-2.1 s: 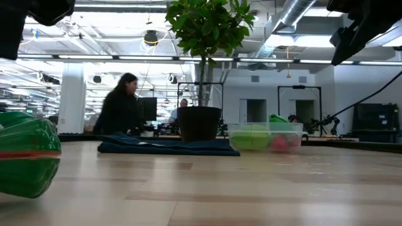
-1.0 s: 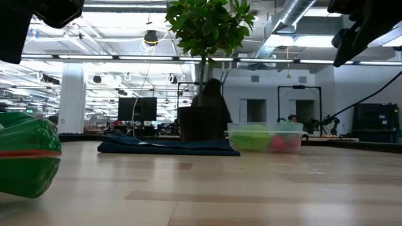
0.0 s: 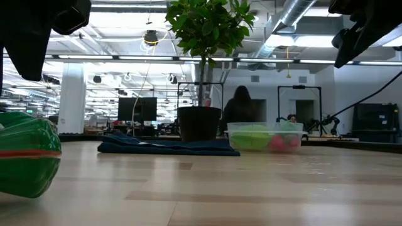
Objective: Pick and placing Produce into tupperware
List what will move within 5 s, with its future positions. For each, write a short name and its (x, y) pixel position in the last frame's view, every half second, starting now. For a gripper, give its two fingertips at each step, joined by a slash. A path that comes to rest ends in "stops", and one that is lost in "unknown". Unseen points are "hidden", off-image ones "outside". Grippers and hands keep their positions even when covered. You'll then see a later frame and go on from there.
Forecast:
dark green toy pepper: (16, 138) (16, 138) (28, 138) (27, 139) (27, 139) (27, 139) (34, 140) (38, 139) (42, 138) (60, 131) (131, 99)
robot's left gripper: outside/(30, 82) (9, 99)/(48, 81) outside/(33, 127) (15, 144)/(52, 130) (29, 143)/(60, 130) (22, 144)/(41, 130) (6, 172)/(18, 165) (14, 169)/(27, 162) (15, 169)/(27, 162) (43, 156)/(59, 143) (153, 82)/(172, 65)

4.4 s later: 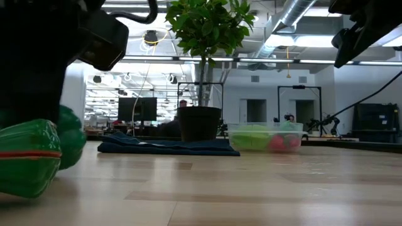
dark green toy pepper: (45, 137) (117, 105) (188, 73) (237, 59) (247, 74) (251, 88) (253, 94) (251, 95) (251, 93) (256, 96) (263, 103)
robot's left gripper: (27, 165)/(41, 154) (135, 90)/(154, 72) (211, 70)/(227, 59) (236, 65)/(249, 55) (252, 88)/(266, 80) (251, 99)/(266, 92) (250, 99)/(264, 92) (249, 101)/(263, 92) (248, 100)/(262, 91) (258, 105)/(273, 95) (260, 112)/(276, 105)
robot's right gripper: (356, 52)/(337, 67) (355, 52)/(336, 66) (354, 51)/(335, 66) (353, 50)/(335, 65) (353, 50)/(335, 65) (353, 50)/(334, 65) (350, 49)/(332, 64) (346, 45)/(328, 61) (344, 46)/(328, 61) stops

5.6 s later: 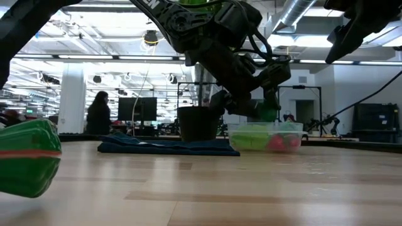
dark green toy pepper: (267, 112) (265, 121) (264, 124) stops
robot's left gripper: (260, 115)/(278, 108) (265, 108)/(284, 100) (293, 68)/(313, 57) (243, 67)/(256, 65) (189, 49)/(202, 51) (139, 29)/(159, 24) (87, 6)/outside outside outside outside outside
robot's right gripper: (343, 48)/(327, 62) (342, 48)/(327, 62) (343, 48)/(328, 62) (342, 51)/(327, 63) (335, 49)/(321, 60) (324, 37)/(310, 49) (314, 39)/(301, 51) (309, 52)/(292, 66) (308, 14)/(285, 38) (315, 3)/(289, 30) (317, 7)/(291, 34)

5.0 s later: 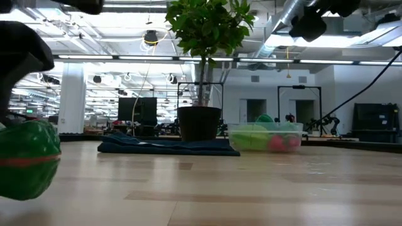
toy carrot with green top: (18, 159) (22, 154) (18, 153) (15, 153) hidden hidden hidden (9, 154) (18, 159) stops
robot's left gripper: outside (7, 186)/outside outside (82, 156)/(71, 165) (53, 160)/(37, 172) (22, 165)/outside (117, 101)/(125, 95) outside/(33, 21) outside/(26, 13) outside/(64, 73) outside/(98, 113)
robot's right gripper: (317, 7)/(291, 34) (323, 16)/(297, 41) (324, 17)/(297, 41) (323, 17)/(297, 42) (323, 17)/(297, 42) (322, 19)/(296, 42) (320, 20)/(295, 43) (321, 22)/(295, 44) (310, 31)/(288, 48) (308, 33)/(287, 50) (308, 33)/(287, 50)

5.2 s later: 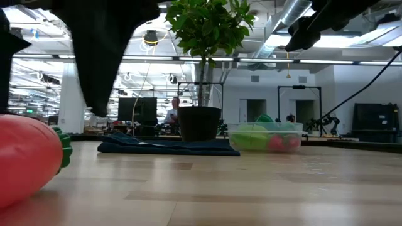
toy carrot with green top: (16, 159) (16, 160) (16, 160) (15, 159) (15, 159) (15, 159) (16, 159) (26, 158) (38, 156) (68, 152) (168, 138)
robot's left gripper: outside/(90, 117) outside/(72, 156) outside/(75, 156) outside/(76, 156) outside/(73, 157) outside/(72, 157) outside/(57, 159) outside/(50, 160) outside/(54, 155) (83, 152)/(121, 148) (166, 141)/(191, 138)
robot's right gripper: (308, 33)/(287, 50) (308, 33)/(287, 50) (308, 33)/(287, 50) (308, 33)/(287, 50) (308, 33)/(287, 50) (307, 33)/(287, 50) (307, 33)/(287, 50) (307, 33)/(287, 50) (307, 33)/(287, 50) (307, 33)/(288, 51) (325, 49)/(306, 66)

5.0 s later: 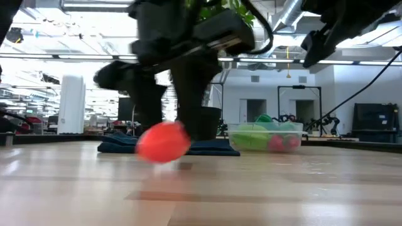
toy carrot with green top: (163, 142) (237, 90) (249, 96) (257, 105) (264, 113) (270, 117) (276, 121) stops
robot's left gripper: (159, 144)/(185, 141) (231, 92)/(250, 87) (250, 76)/(264, 72) (252, 83)/(265, 80) (256, 108)/(270, 108) (256, 108)/(273, 107) (269, 75)/(289, 72) (274, 21)/(292, 9) outside outside outside
robot's right gripper: (324, 48)/(304, 65) (351, 57)/(329, 76) (390, 44)/(358, 72) outside/(375, 68) outside/(382, 67) outside/(376, 67) outside/(371, 66) (359, 47)/(341, 60) (323, 37)/(312, 49) outside outside

